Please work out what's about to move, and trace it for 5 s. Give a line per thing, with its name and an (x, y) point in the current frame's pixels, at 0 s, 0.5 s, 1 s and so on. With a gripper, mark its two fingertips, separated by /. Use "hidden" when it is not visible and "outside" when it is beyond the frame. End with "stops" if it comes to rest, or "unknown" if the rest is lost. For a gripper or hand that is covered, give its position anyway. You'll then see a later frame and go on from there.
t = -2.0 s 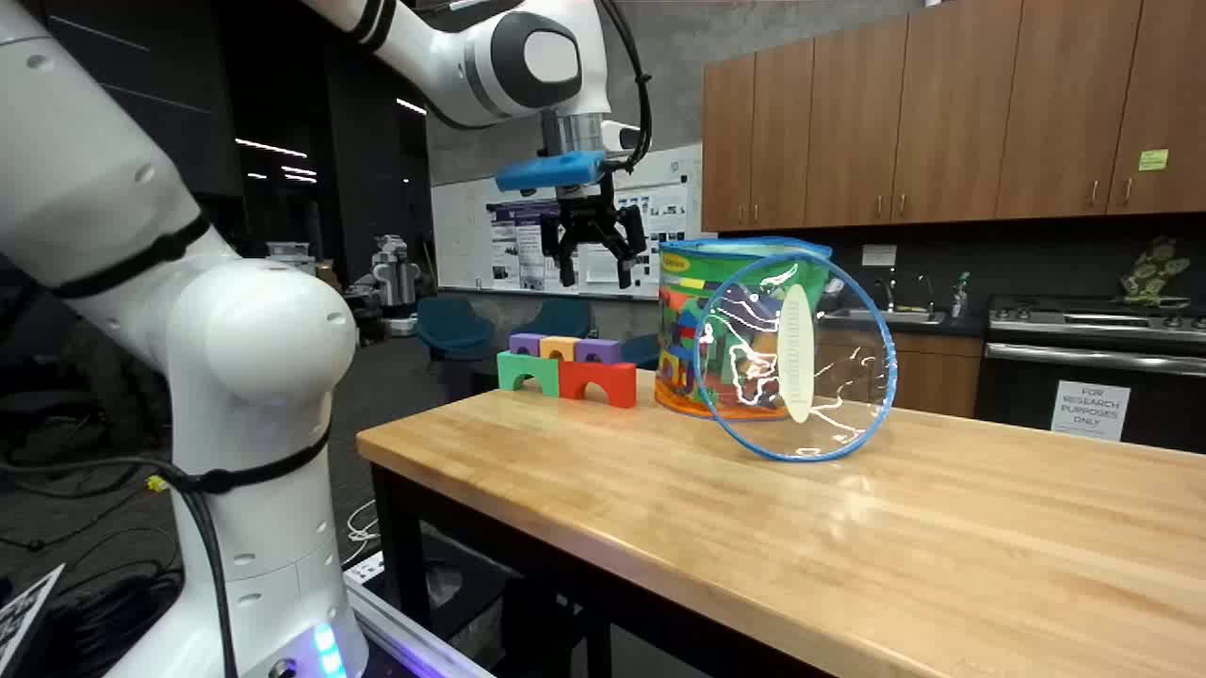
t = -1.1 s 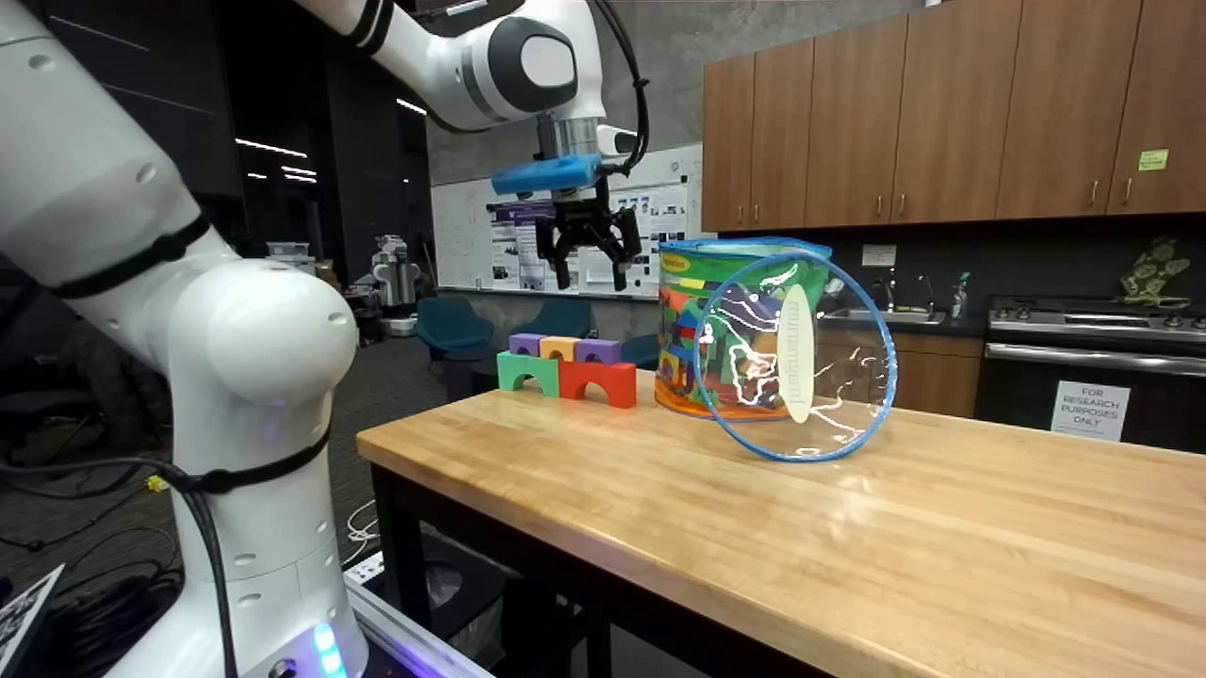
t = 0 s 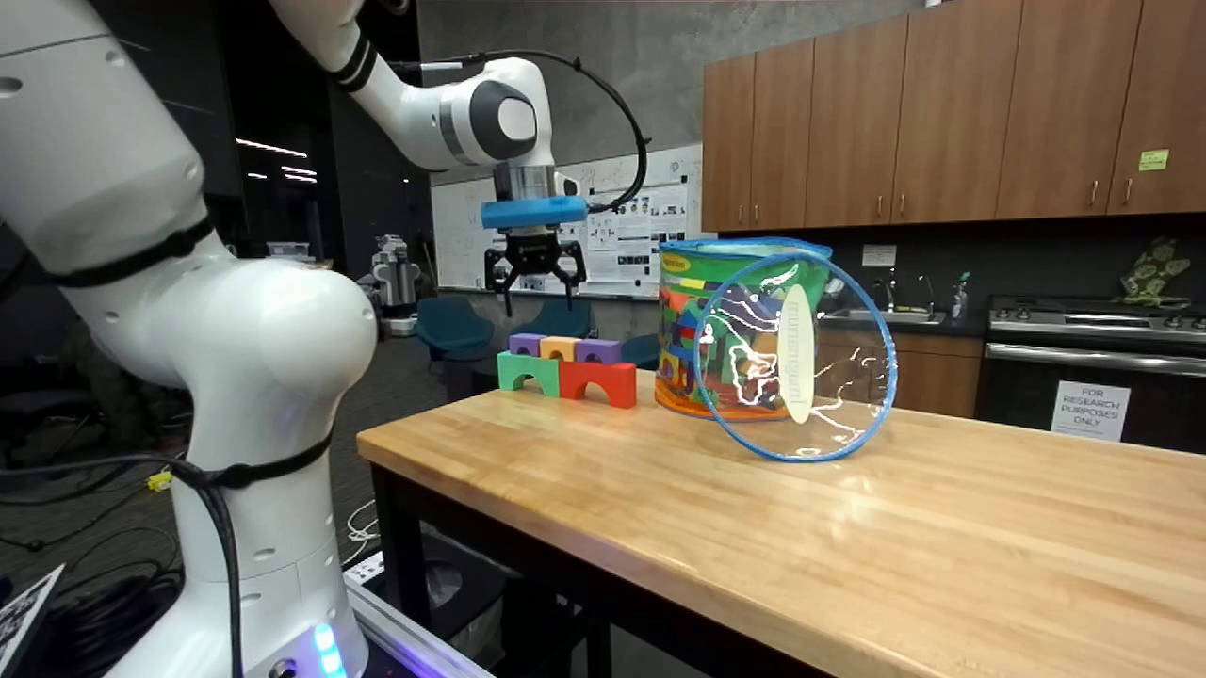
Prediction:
gripper: (568, 312)/(514, 317) (560, 322)/(511, 330) (536, 317)/(496, 327) (510, 315)/(477, 326) (504, 316)/(476, 326) (501, 325)/(476, 336) (520, 322)/(497, 334) (542, 323)/(522, 336) (545, 337)/(535, 343) (549, 345)/(548, 345) (554, 336)/(546, 340)

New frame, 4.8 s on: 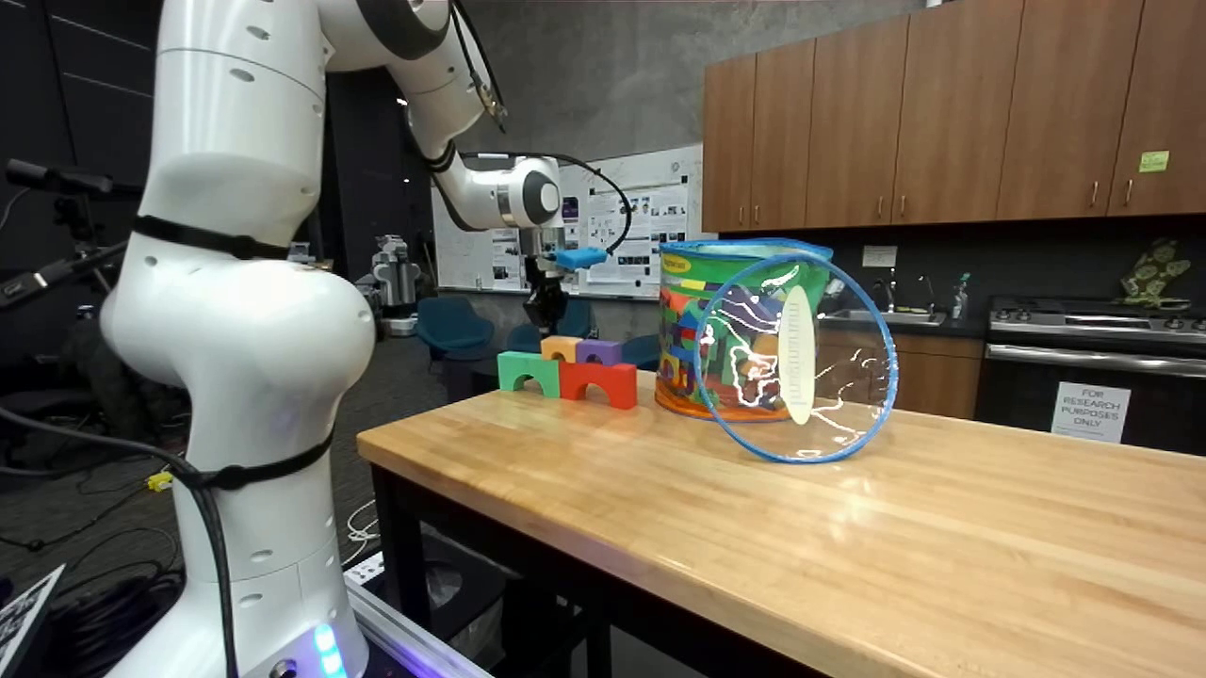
orange arch block: (560, 348) (552, 367) (543, 386) (539, 395) stops
gripper: (552, 341)/(548, 343) (558, 330)/(542, 338) (564, 317)/(542, 329) (574, 312)/(549, 323) (578, 327)/(548, 336) (574, 329)/(542, 339) (574, 325)/(546, 337) (576, 324)/(552, 338) (595, 330)/(576, 344) (604, 342)/(592, 352) (604, 340)/(596, 347)

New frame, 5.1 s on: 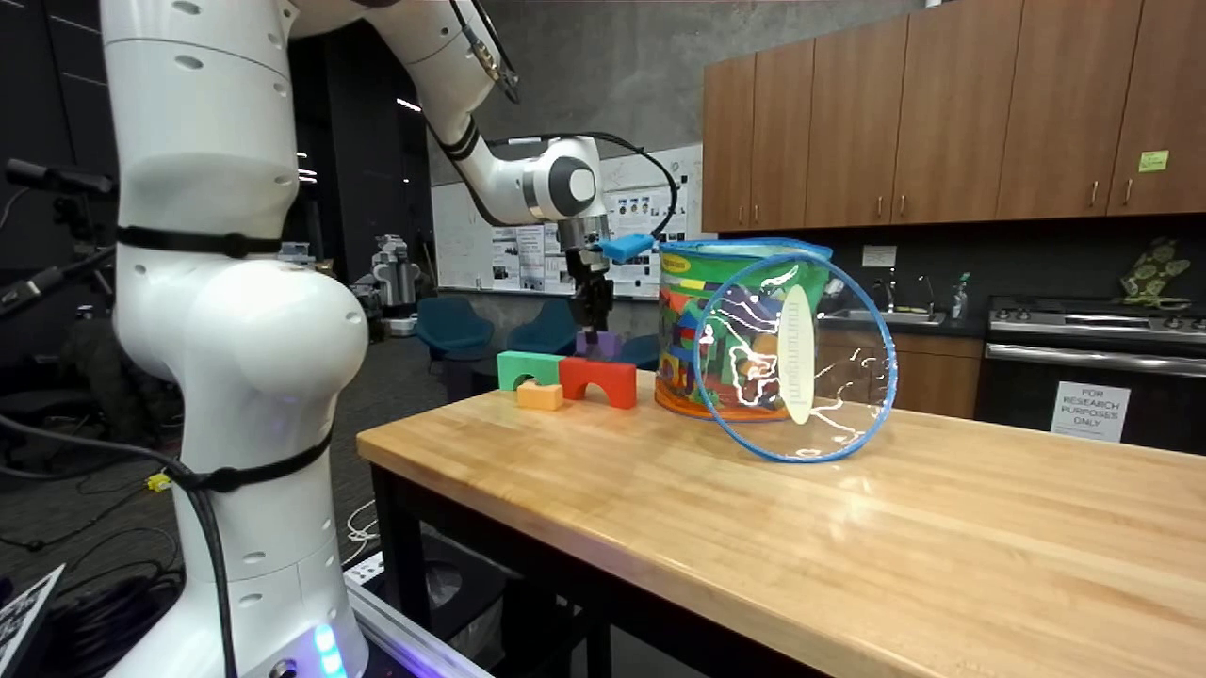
purple arch block: (597, 343) (567, 343) (533, 341) (513, 339) (510, 339) (507, 339) (509, 337) (514, 339) stops
gripper: (602, 337)/(593, 343) (572, 336)/(561, 342) (539, 333)/(528, 340) (515, 333)/(505, 341) (514, 329)/(506, 338) (512, 330)/(503, 338) (514, 329)/(504, 338) (518, 330)/(508, 338) (521, 336)/(510, 343) (525, 335)/(511, 344) (537, 322)/(511, 338)

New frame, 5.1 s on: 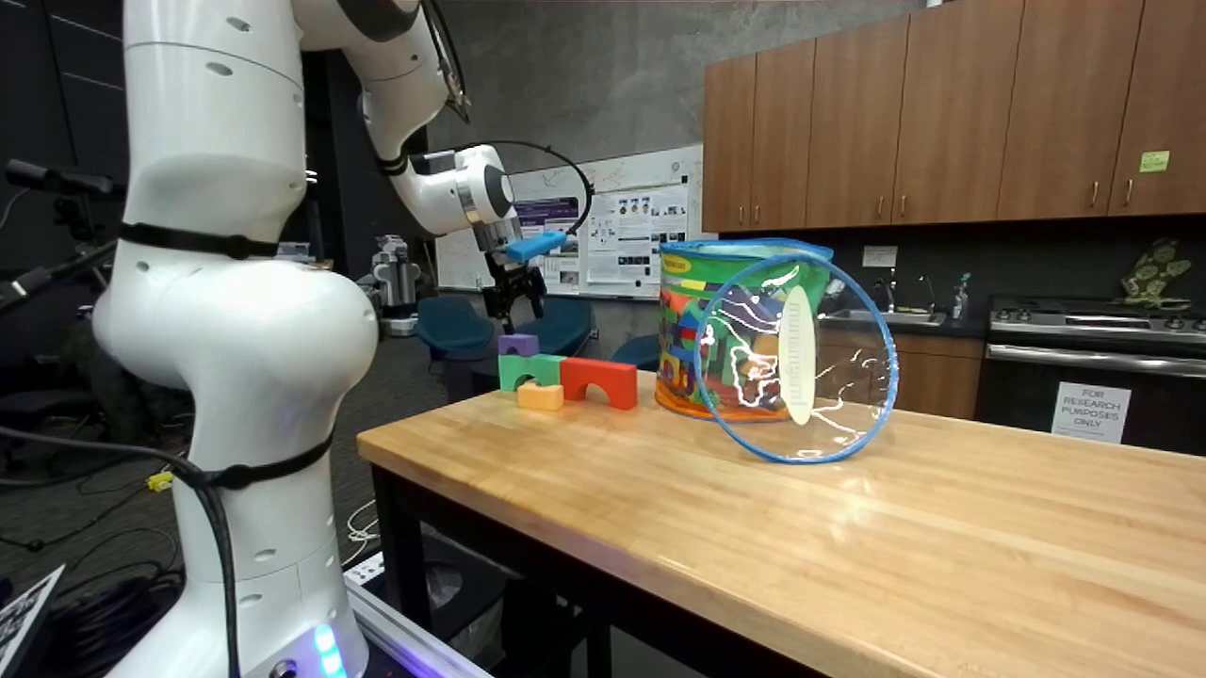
gripper: (539, 317)/(512, 333) (547, 297)/(518, 312) (565, 294)/(531, 310) (553, 320)/(515, 333) (532, 344)/(494, 358) (520, 351)/(486, 368) (522, 366)/(490, 384) (526, 376)/(497, 394) (541, 377)/(515, 395) (549, 391)/(530, 405) (547, 406)/(539, 411)

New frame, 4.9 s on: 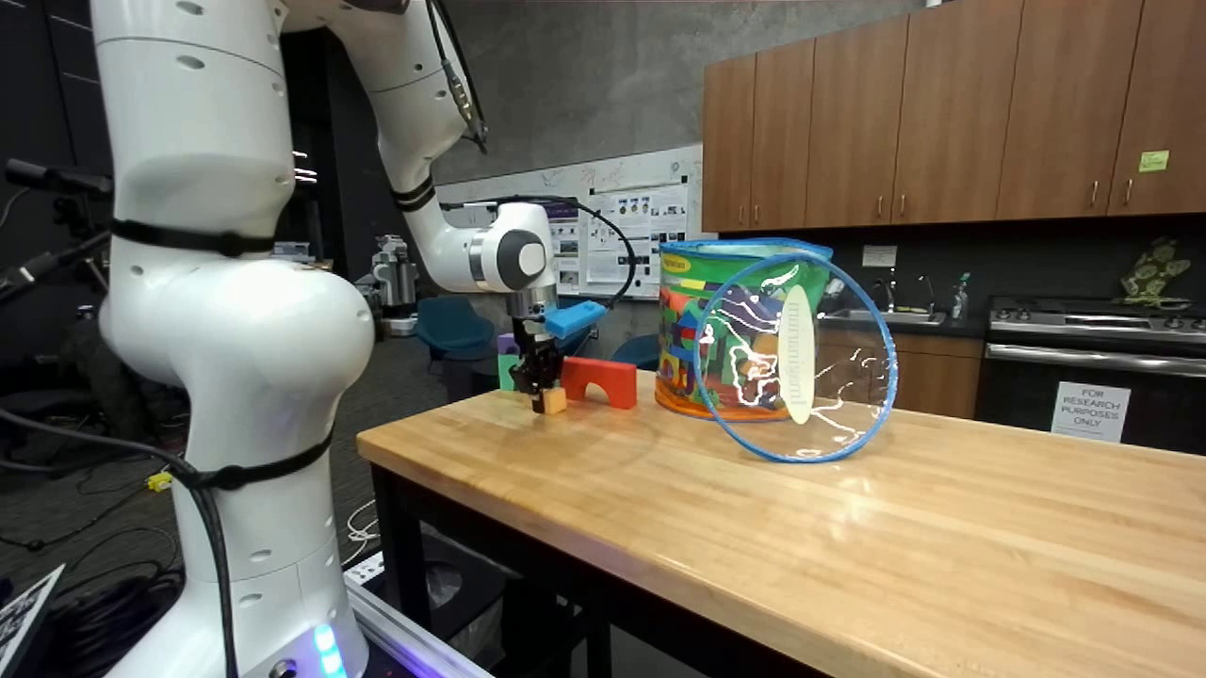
orange arch block: (548, 399) (540, 389) (527, 398) (511, 416) (496, 433) (488, 443) (486, 456) (489, 464) (496, 460) (505, 452) (507, 449)
gripper: (548, 405)/(539, 410) (540, 399)/(531, 403) (537, 405)/(526, 406) (515, 433)/(502, 432) (492, 446)/(478, 442) (481, 456)/(467, 450) (481, 461)/(465, 455) (494, 466)/(465, 454) (496, 458)/(481, 452) (508, 448)/(494, 443) (506, 446)/(493, 440)

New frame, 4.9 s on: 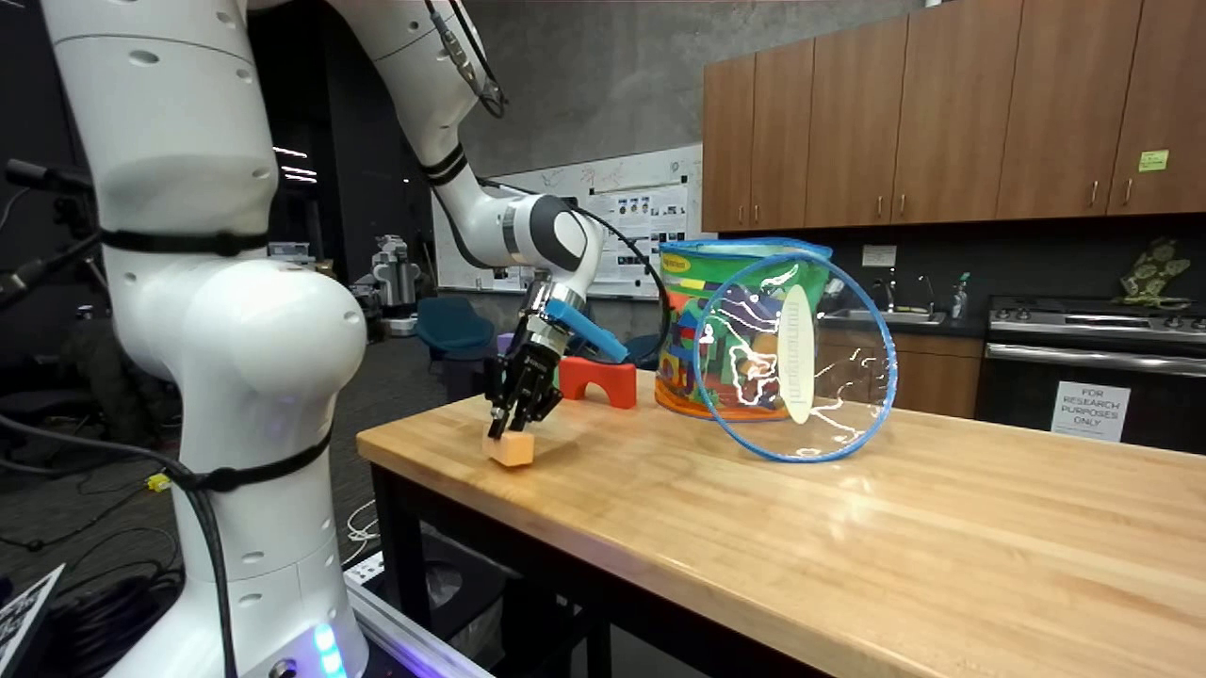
orange arch block: (509, 448) (498, 454) (487, 460) stops
gripper: (509, 445)/(495, 440) (490, 449)/(477, 441) (484, 457)/(470, 448) (483, 462)/(471, 452) (501, 459)/(474, 440) (525, 443)/(481, 414) (520, 392)/(489, 380) (527, 400)/(524, 400) (555, 406)/(554, 406) (558, 392)/(558, 392) (540, 393)/(539, 393)

